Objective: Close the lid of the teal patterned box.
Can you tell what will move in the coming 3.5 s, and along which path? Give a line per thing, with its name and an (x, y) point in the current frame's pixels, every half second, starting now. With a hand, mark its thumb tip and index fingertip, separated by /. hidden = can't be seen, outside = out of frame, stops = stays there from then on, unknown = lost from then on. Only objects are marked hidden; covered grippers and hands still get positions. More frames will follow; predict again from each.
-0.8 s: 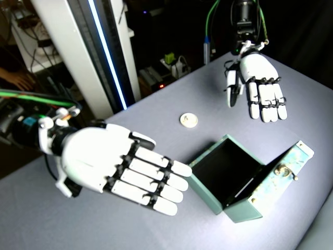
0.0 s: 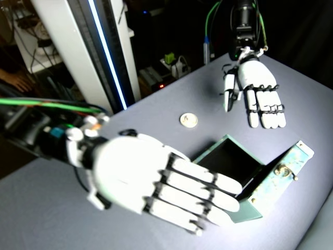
teal patterned box: (248, 178) (248, 178) (243, 176) (237, 173) (232, 171) (229, 170) stops
left robot hand: (189, 162)/(240, 189) (226, 171)/(288, 220) (226, 160)/(279, 202) (227, 149)/(269, 184) (219, 141)/(253, 169) (193, 133)/(224, 159) (164, 116)/(195, 147) (152, 105)/(181, 134)
right robot hand: (227, 110)/(254, 126) (221, 118)/(246, 138) (222, 119)/(247, 138) (223, 119)/(247, 137) (220, 118)/(244, 135) (215, 114)/(238, 132) (217, 108)/(236, 123) (221, 102)/(235, 112)

